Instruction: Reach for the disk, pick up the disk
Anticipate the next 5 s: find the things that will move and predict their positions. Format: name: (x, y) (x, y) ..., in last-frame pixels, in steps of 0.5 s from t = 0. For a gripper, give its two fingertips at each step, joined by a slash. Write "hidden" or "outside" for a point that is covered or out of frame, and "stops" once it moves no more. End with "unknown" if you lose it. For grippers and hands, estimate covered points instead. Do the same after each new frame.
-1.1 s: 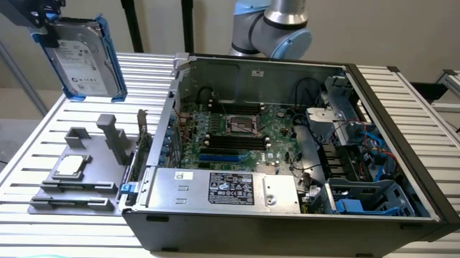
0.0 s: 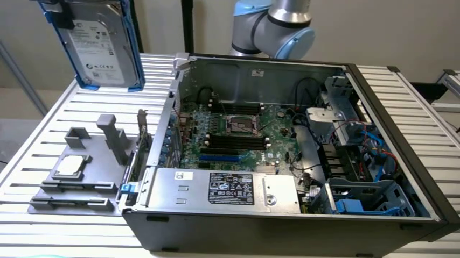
hard drive in blue caddy: (97, 43) (109, 43) (121, 42) (133, 42) (148, 44) (163, 48) (178, 51) (193, 55) (211, 58) (229, 61) (246, 65)
robot gripper: (65, 29)/(68, 25) (78, 28)/(81, 24) (91, 27)/(94, 24) (104, 27)/(107, 23) (120, 29)/(121, 25) (135, 32)/(137, 28) (151, 35)/(152, 31) (167, 38)/(167, 34) (184, 43)/(184, 38) (201, 47)/(201, 42) (218, 52)/(218, 47)

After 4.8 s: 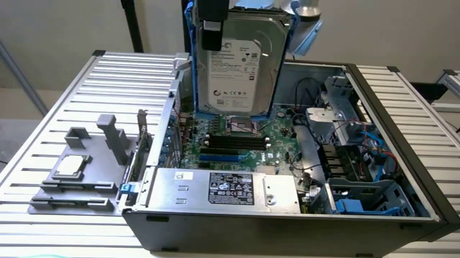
hard drive in blue caddy: (240, 63) (256, 68) (279, 75) (299, 80) (320, 84) (342, 86) (363, 88) (384, 89) (399, 94) (415, 98) (431, 103)
robot gripper: (211, 50)/(211, 45) (228, 54)/(227, 49) (251, 61)/(250, 56) (272, 67)/(270, 62) (295, 72)/(293, 67) (318, 75)/(315, 70) (341, 77)/(338, 72) (364, 78)/(360, 73) (385, 83)/(381, 78) (406, 88)/(402, 83) (428, 94)/(423, 88)

